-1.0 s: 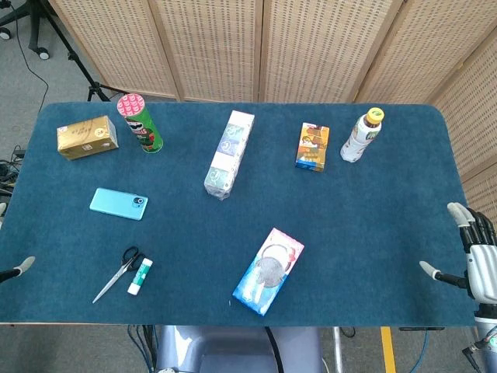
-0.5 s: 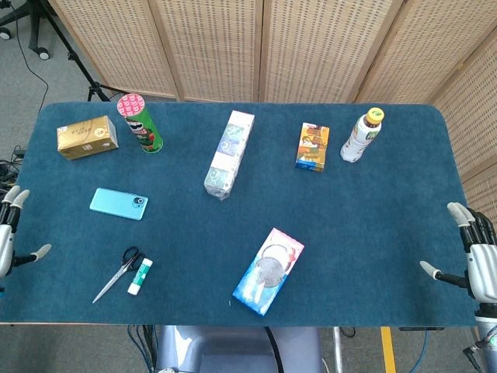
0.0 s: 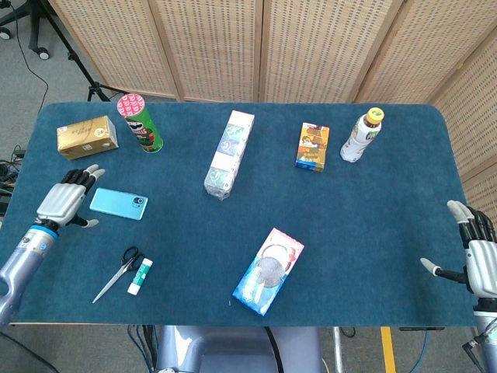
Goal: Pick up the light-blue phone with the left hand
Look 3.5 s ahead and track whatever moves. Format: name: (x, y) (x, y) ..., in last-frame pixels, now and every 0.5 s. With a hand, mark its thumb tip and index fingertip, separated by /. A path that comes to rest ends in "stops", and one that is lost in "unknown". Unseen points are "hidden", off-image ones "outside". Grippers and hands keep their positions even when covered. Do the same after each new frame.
left robot hand: (97, 221)/(104, 171) (116, 225)/(127, 176) (124, 225)/(133, 184) (125, 225)/(132, 198) (122, 225)/(129, 202) (116, 215)/(124, 204) (118, 201)/(125, 190) (117, 192)/(134, 151)

